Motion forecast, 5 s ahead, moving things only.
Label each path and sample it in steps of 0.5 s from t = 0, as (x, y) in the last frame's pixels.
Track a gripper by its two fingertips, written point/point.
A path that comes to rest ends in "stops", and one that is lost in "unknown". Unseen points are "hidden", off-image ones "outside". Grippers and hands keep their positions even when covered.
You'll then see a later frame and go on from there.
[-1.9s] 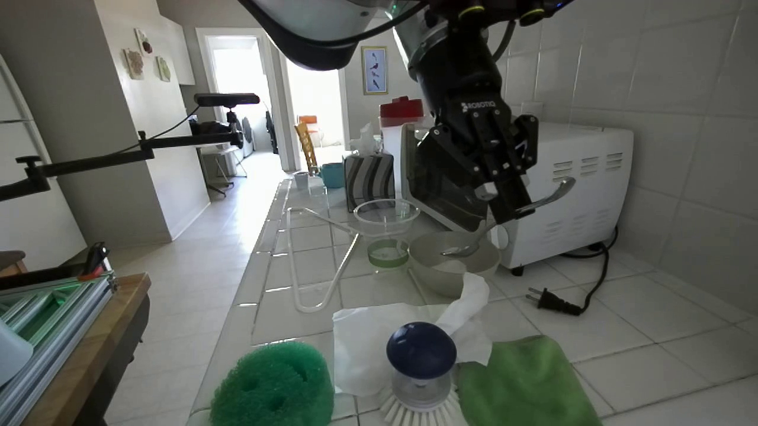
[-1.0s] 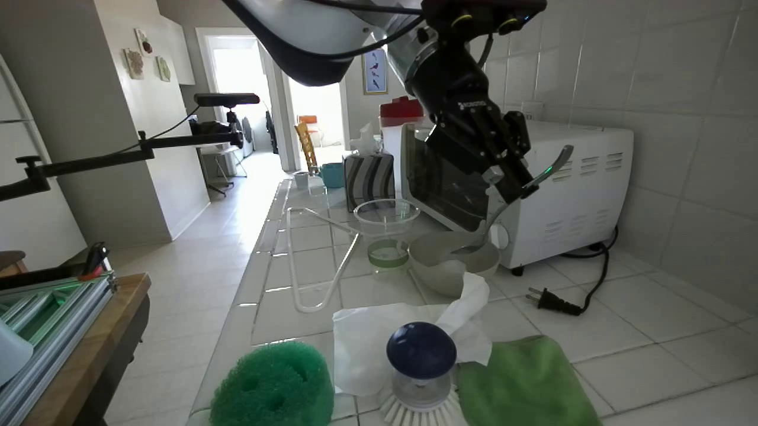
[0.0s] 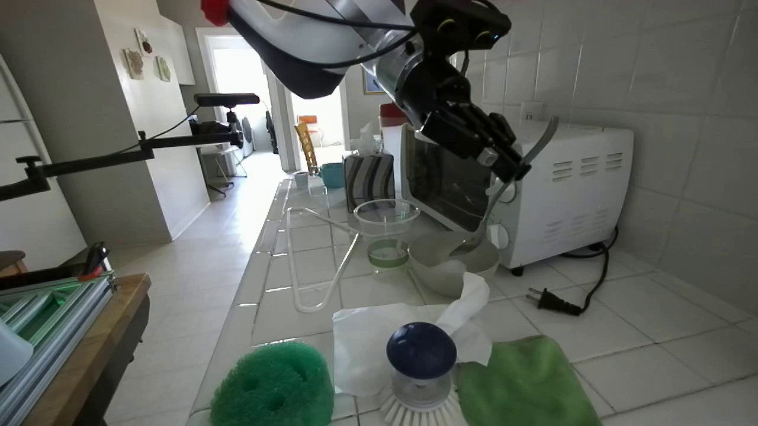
metal spoon: (505, 189) (508, 180) (500, 174) (498, 168) (500, 154) (493, 136) (484, 128) (462, 139) (410, 161) (382, 160) (365, 150)
gripper: (522, 174)/(514, 176) (525, 165)/(518, 166) (516, 158)/(508, 158) (514, 148)/(507, 147) (514, 142)/(506, 141) (513, 109)/(504, 109) (498, 121)/(485, 125) (480, 133)/(467, 139) (440, 154)/(431, 161) (383, 154)/(375, 159) (381, 156)/(371, 160)

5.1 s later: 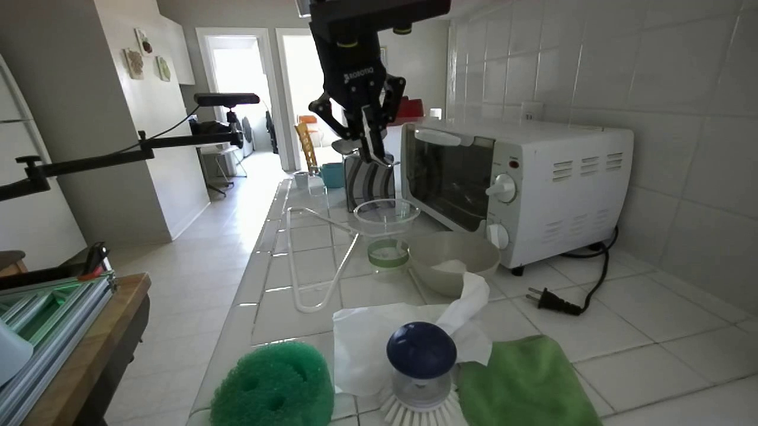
metal spoon: (362, 149) (362, 158) (362, 167) (361, 176) (360, 185) (359, 192) (358, 194) (359, 193) (361, 186) (357, 178) (350, 187)
gripper: (378, 158)/(368, 162) (369, 176)/(359, 179) (374, 179)/(364, 183) (371, 183)/(362, 186) (366, 190)/(356, 192) (360, 196)/(351, 198) (357, 199)/(348, 201) (361, 198)/(352, 200) (366, 193)/(356, 195) (361, 180)/(352, 182) (352, 192)/(343, 194)

